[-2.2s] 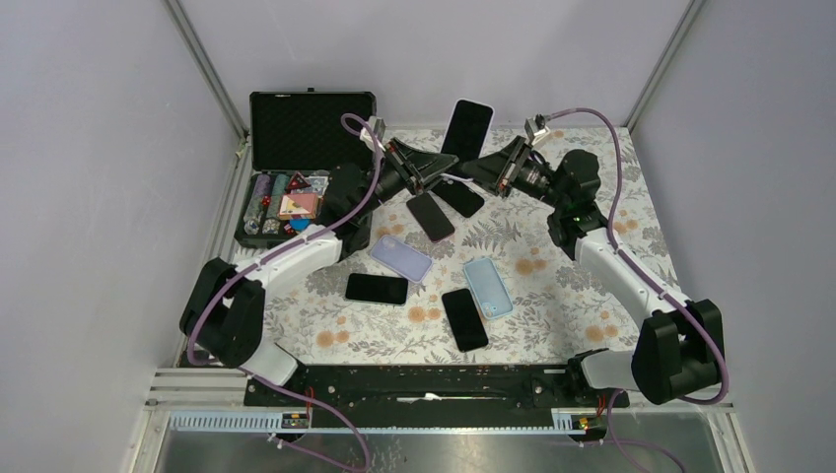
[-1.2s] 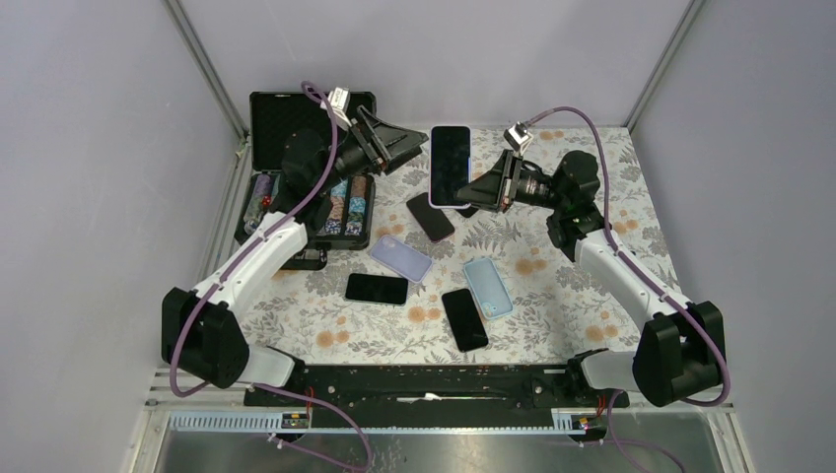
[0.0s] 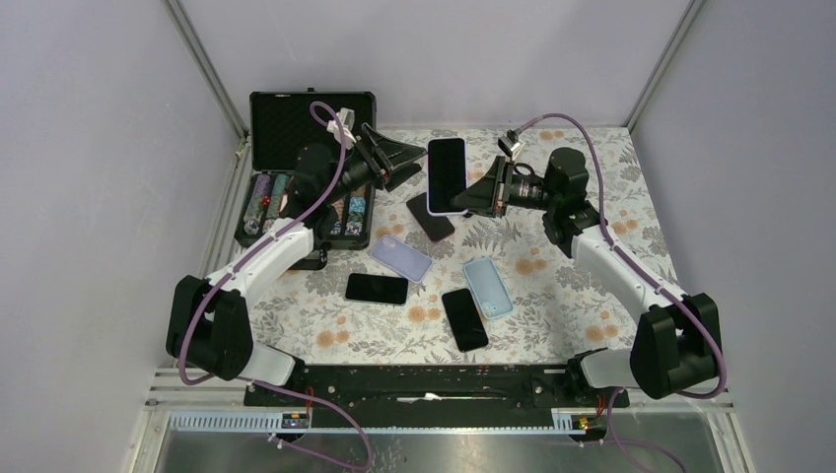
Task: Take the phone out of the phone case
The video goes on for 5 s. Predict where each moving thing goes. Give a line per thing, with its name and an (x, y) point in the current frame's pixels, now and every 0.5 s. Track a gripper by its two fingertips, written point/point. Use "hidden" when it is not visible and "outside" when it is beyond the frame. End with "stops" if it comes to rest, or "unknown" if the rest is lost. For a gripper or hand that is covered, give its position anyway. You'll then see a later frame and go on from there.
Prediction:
smartphone with black screen and silver back: (447, 176) (438, 178) (434, 180) (424, 171) (408, 156) (408, 152) (412, 146) (420, 145) (431, 151) (422, 146) (417, 145)
lavender phone case: (447, 176) (438, 178) (434, 180) (424, 171) (408, 157) (408, 153) (412, 148) (420, 147) (431, 152) (422, 148) (417, 146)
robot's left gripper: (420, 164)/(425, 149) (429, 159)/(430, 151) (430, 158)/(430, 157) (407, 140)/(406, 138) (398, 136)/(397, 134) (398, 132)/(397, 130) (402, 127)/(401, 125) (423, 127)/(421, 124) (431, 131)/(429, 128) (413, 123)/(411, 121) (413, 125)/(411, 123)
robot's right gripper: (450, 202)/(450, 204) (441, 203)/(441, 205) (441, 204)/(440, 208) (448, 180)/(449, 192) (447, 166)/(439, 178) (433, 171)/(429, 175) (433, 168)/(433, 168) (441, 169)/(441, 169) (437, 181)/(428, 185) (445, 188)/(442, 187) (434, 175)/(431, 177)

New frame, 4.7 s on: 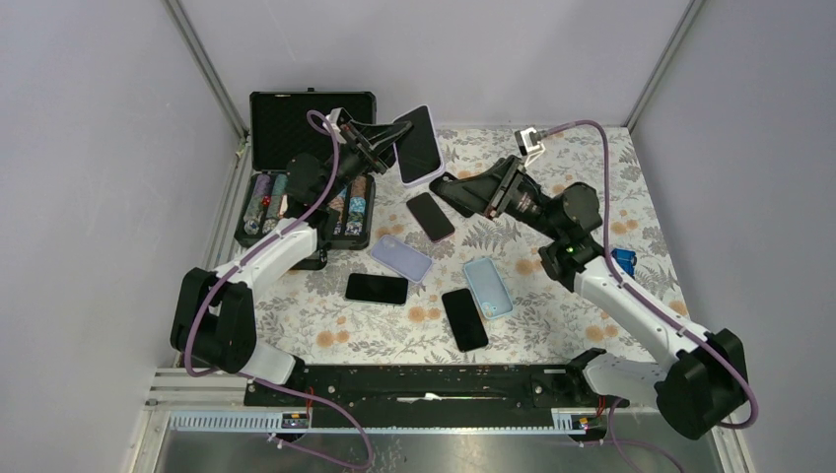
smartphone with black screen and silver back: (418, 145) (415, 145) (414, 147) (410, 144) (410, 145) (408, 144) (399, 137) (394, 134) (396, 139) (401, 143) (401, 146)
lavender phone case: (418, 146) (415, 146) (414, 148) (410, 147) (410, 148) (411, 151) (402, 142) (397, 139) (399, 143) (402, 147) (402, 150)
robot's left gripper: (413, 125)/(411, 122) (412, 125)/(410, 123) (403, 126)/(402, 123) (400, 125)/(399, 123) (399, 128)/(398, 125) (400, 131)/(398, 128) (388, 120)/(386, 117) (386, 116)/(383, 113) (385, 122)/(383, 119) (389, 125)/(388, 122) (391, 128)/(390, 125)
robot's right gripper: (441, 185)/(439, 185) (430, 179)/(429, 181) (410, 190)/(418, 183) (404, 179)/(408, 176) (404, 180)/(407, 178) (407, 188)/(411, 185) (414, 205)/(421, 204) (435, 193)/(455, 199) (487, 189)/(522, 197) (445, 200)/(457, 195) (430, 175)/(430, 174)

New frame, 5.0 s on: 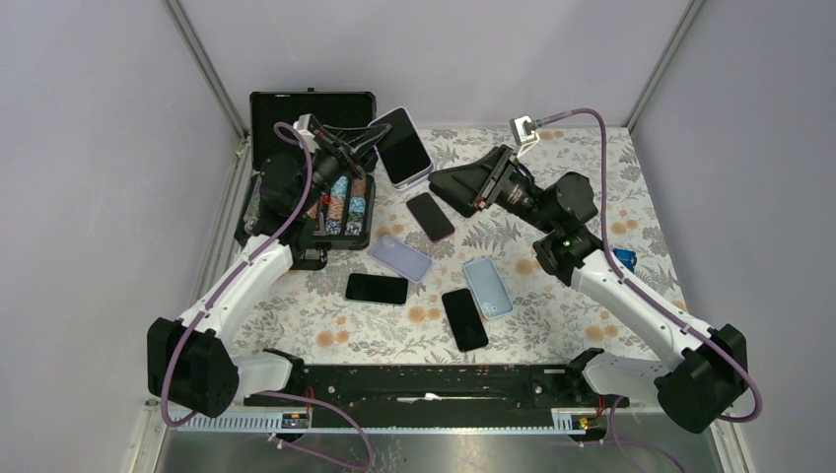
smartphone with black screen and silver back: (401, 146) (397, 141) (400, 145) (398, 154) (403, 164) (412, 192) (418, 211) stops
lavender phone case: (402, 150) (398, 146) (401, 150) (400, 159) (404, 170) (414, 198) (420, 217) stops
robot's left gripper: (391, 128)/(390, 125) (388, 124)/(387, 121) (390, 127)/(389, 124) (389, 140)/(387, 135) (370, 168)/(377, 147) (348, 178)/(376, 187) (381, 190)/(412, 220) (404, 209)/(425, 238) (413, 220)/(422, 233) (418, 227)/(423, 236) (414, 221)/(421, 231)
robot's right gripper: (429, 174)/(430, 173) (429, 168)/(430, 169) (417, 167)/(419, 173) (403, 167)/(403, 169) (408, 176)/(408, 179) (415, 201)/(416, 204) (422, 219)/(424, 222) (422, 222)/(423, 225) stops

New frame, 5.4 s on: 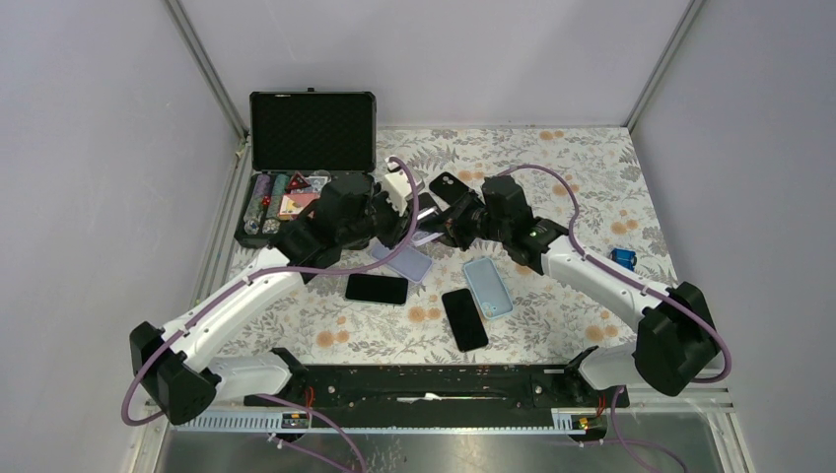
smartphone with black screen and silver back: (414, 212) (412, 212) (400, 200) (390, 188) (403, 196) (424, 206) hidden (513, 242) stops
lavender phone case: (419, 223) (423, 226) (470, 216) (516, 208) (551, 225) (559, 234) stops
robot's left gripper: (413, 216)/(418, 222) (408, 210)/(410, 212) (388, 185)/(391, 187) (382, 187)/(385, 188) (395, 195)/(397, 196) (411, 206)/(414, 208) (478, 213)/(480, 215) (512, 236)/(512, 239) (516, 239)/(515, 244) (519, 234)/(515, 264) (531, 222)/(535, 260)
robot's right gripper: (419, 226)/(421, 229) (419, 229)/(421, 232) (446, 228)/(447, 231) (519, 212)/(521, 215) (555, 224)/(558, 228) (568, 218)/(593, 239) (570, 252)/(590, 272) (597, 244)/(619, 265) stops

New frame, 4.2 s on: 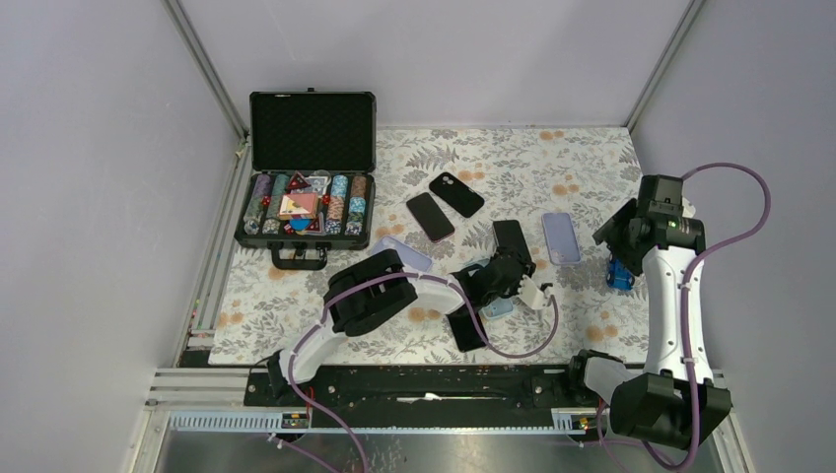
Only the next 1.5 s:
robot's left gripper: (514, 249)/(511, 260) (525, 241)/(520, 274) (520, 196)/(537, 235) (362, 171)/(412, 187)
robot's right gripper: (599, 242)/(622, 263) (598, 242)/(620, 262) (593, 236)/(614, 258) (596, 195)/(626, 226)

